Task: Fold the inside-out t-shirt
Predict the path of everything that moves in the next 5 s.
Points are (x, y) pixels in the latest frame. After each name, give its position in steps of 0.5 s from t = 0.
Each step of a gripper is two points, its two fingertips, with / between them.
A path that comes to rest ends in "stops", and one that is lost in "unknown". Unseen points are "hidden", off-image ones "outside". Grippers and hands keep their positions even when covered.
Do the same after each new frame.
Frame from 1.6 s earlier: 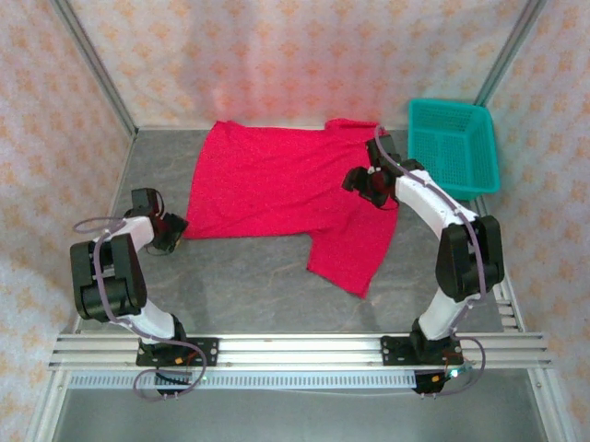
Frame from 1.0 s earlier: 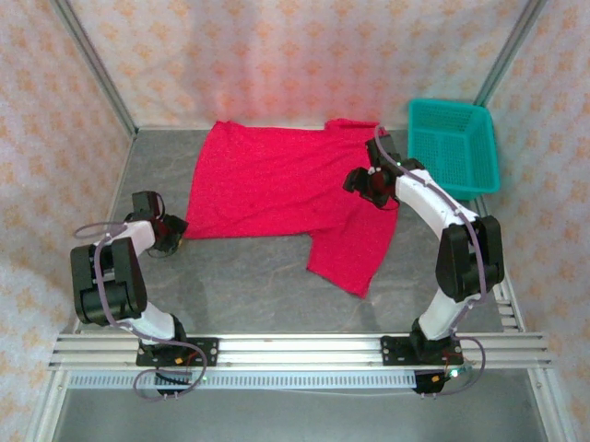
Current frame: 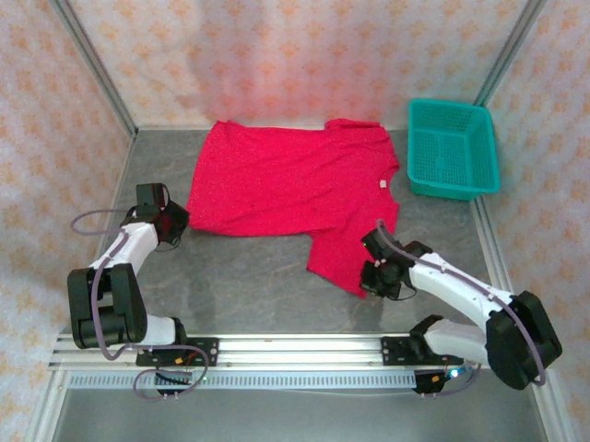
red t-shirt: (299, 192) (298, 188) (296, 185) (280, 175) (274, 179) (287, 213) (290, 238) (294, 230) (294, 227) (301, 231) (311, 236)
robot's left gripper: (184, 222)/(184, 221) (183, 223)/(184, 222) (182, 221)/(182, 221) (155, 160)/(155, 159) (92, 124)/(93, 123) (67, 116)/(68, 116) (179, 152)/(179, 152) (182, 162)/(194, 152) (217, 212)/(227, 203) (183, 232)/(194, 223) (180, 232)/(192, 223)
robot's right gripper: (367, 288)/(370, 289) (357, 290)/(368, 295) (363, 289)/(364, 289) (385, 169)/(385, 169) (463, 120)/(463, 120) (535, 86)/(535, 86) (374, 100)/(374, 100) (350, 142)/(369, 149) (338, 190)/(353, 198) (364, 227)/(380, 236) (380, 236)/(397, 246)

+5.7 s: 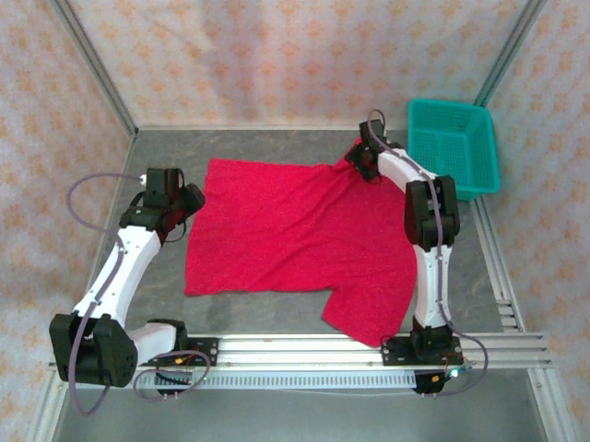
red t-shirt: (311, 236) (310, 234) (310, 233) (312, 227) (312, 227) (308, 223) (304, 218) (300, 213) stops
robot's left gripper: (183, 205)/(196, 196) (186, 206)/(198, 197) (188, 205)/(200, 196) (199, 206)/(211, 197) (226, 183)/(237, 176) (220, 163)/(229, 155) (207, 155)/(215, 147) (167, 211)/(178, 202) (178, 277)/(186, 269) (183, 277)/(188, 271) (186, 264)/(186, 264)
robot's right gripper: (352, 159)/(364, 170) (357, 159)/(357, 159) (338, 118)/(338, 118) (324, 127)/(331, 145) (339, 156)/(353, 171) (348, 158)/(364, 172) (343, 147)/(362, 162) (354, 193)/(383, 207) (379, 229)/(410, 245) (375, 239)/(405, 254) (367, 266)/(392, 279)

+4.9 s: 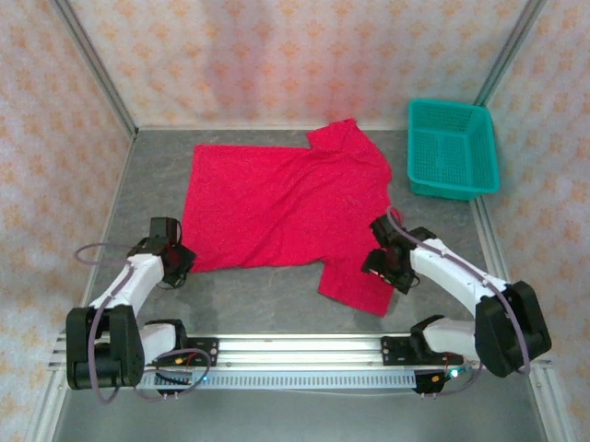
robot's left gripper: (186, 268)/(186, 267) (188, 243)/(189, 243) (186, 230)/(186, 229) (185, 229)/(186, 229) (185, 229)/(185, 228) (184, 229)/(185, 229) (182, 230)/(183, 229) (168, 249)/(168, 249) (172, 260)/(172, 259) (174, 239)/(174, 239) (174, 228)/(174, 228)
robot's right gripper: (370, 272)/(395, 285) (350, 223)/(372, 237) (351, 217)/(374, 228) (380, 286)/(390, 292) (377, 299)/(389, 306) (378, 300)/(384, 303) (380, 279)/(380, 279) (411, 268)/(411, 268) (400, 251)/(400, 251) (388, 201)/(388, 201) (383, 180)/(383, 180)

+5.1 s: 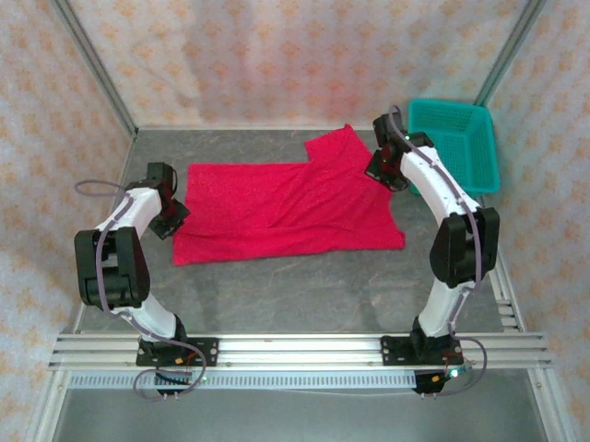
robot's left gripper: (174, 228)/(174, 228) (175, 213)/(175, 212) (174, 211)/(186, 202) (194, 209)/(207, 202) (199, 222)/(211, 215) (199, 217)/(210, 210) (199, 216)/(210, 210) (200, 216)/(211, 210) (206, 214)/(218, 208) (207, 216)/(218, 210) (208, 219)/(219, 213)
robot's right gripper: (382, 179)/(382, 179) (385, 171)/(385, 172) (367, 162)/(379, 168) (354, 206)/(367, 213) (346, 210)/(355, 216) (349, 210)/(349, 210) (340, 182)/(340, 182) (309, 171)/(320, 177) (334, 173)/(347, 179) (334, 185)/(351, 194) (328, 172)/(344, 181)

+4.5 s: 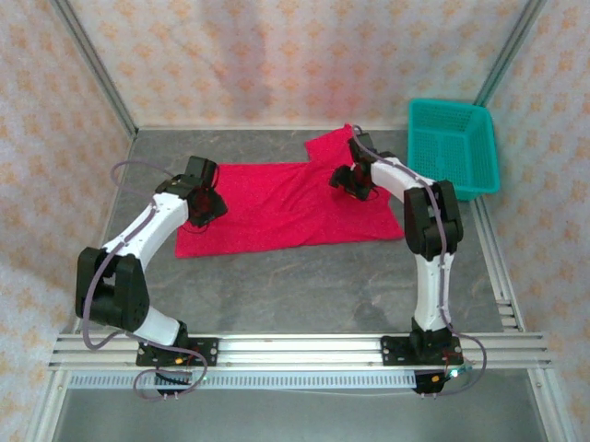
red t-shirt: (295, 200) (295, 200) (295, 200) (295, 201) (296, 210) (298, 227) (298, 227) (298, 227) (298, 227) (297, 224) (293, 228)
robot's left gripper: (207, 217)/(218, 210) (208, 219)/(219, 213) (208, 217)/(219, 211) (215, 216)/(225, 211) (206, 236)/(216, 230) (189, 181)/(202, 174) (190, 188)/(201, 183) (195, 187)/(202, 184) (199, 185)/(199, 185) (195, 173)/(196, 173) (191, 184)/(191, 184)
robot's right gripper: (334, 185)/(351, 194) (328, 171)/(344, 180) (329, 169)/(345, 178) (339, 196)/(356, 206) (346, 225)/(363, 236) (349, 172)/(370, 184) (356, 155)/(375, 165) (357, 143)/(376, 153) (360, 150)/(360, 150) (357, 147)/(357, 147) (366, 159)/(367, 159)

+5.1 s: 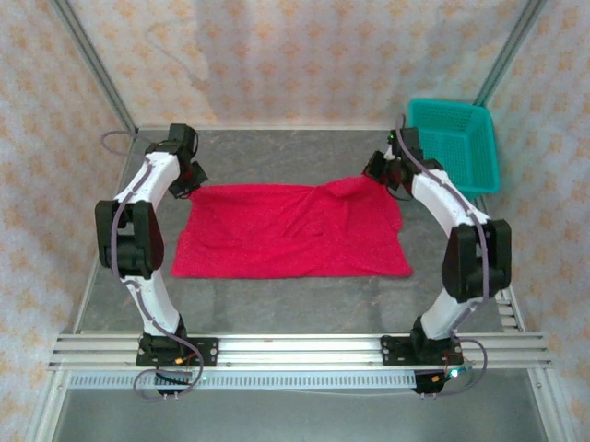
red t-shirt: (292, 230) (290, 236) (288, 241) (289, 248) stops
robot's left gripper: (190, 188)/(191, 188) (183, 198)/(184, 197) (174, 205)/(175, 205) (171, 224)/(172, 224) (171, 251)/(179, 245) (174, 233)/(186, 225) (178, 237)/(190, 230) (179, 237)/(190, 231) (181, 237)/(192, 231) (185, 237)/(197, 231) (188, 234)/(200, 228)
robot's right gripper: (369, 170)/(369, 170) (383, 189)/(383, 189) (397, 214)/(397, 214) (403, 230)/(403, 230) (395, 242)/(407, 251) (363, 222)/(376, 228) (344, 223)/(353, 226) (344, 224)/(344, 224) (335, 258)/(336, 258) (338, 237)/(355, 241) (328, 234)/(346, 237)

